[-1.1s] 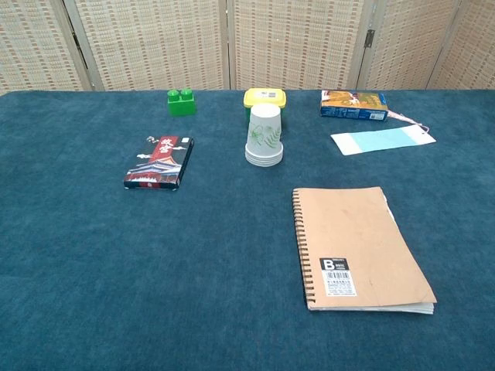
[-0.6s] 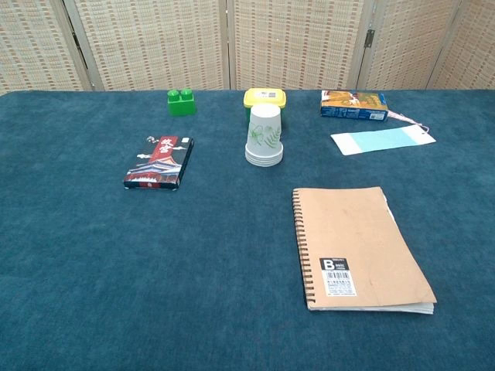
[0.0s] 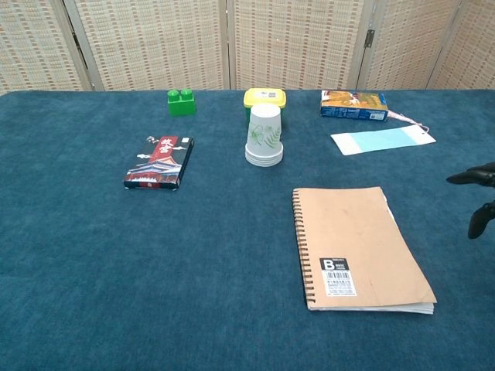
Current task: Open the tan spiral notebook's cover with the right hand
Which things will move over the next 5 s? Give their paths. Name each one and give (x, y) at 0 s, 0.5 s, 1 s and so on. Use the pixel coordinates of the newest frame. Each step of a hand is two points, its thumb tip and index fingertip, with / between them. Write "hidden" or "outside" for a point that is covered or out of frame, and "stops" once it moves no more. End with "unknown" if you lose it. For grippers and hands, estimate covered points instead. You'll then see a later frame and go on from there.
tan spiral notebook: (357, 251) (357, 251) (357, 251) (357, 251) (354, 250) (353, 250) (350, 249) (347, 247) (345, 245) (343, 242) (332, 237)
right robot hand: (493, 272)/(472, 237) (460, 298)/(430, 262) (441, 299)/(412, 264) (431, 296)/(405, 262) (426, 292)/(399, 258) (424, 289)/(396, 256) (417, 285)/(392, 252) (411, 282)/(393, 255) (407, 277)/(398, 260) (399, 256)/(396, 240) (364, 224)/(351, 207)

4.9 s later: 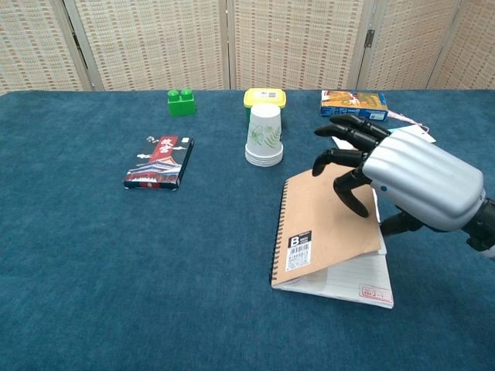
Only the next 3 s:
tan spiral notebook: (333, 238) (329, 234) (280, 226) stops
right robot hand: (375, 230)/(366, 216) (319, 199)/(293, 175) (253, 186)/(198, 108) (261, 181)/(212, 96) (365, 148)/(326, 42) outside outside

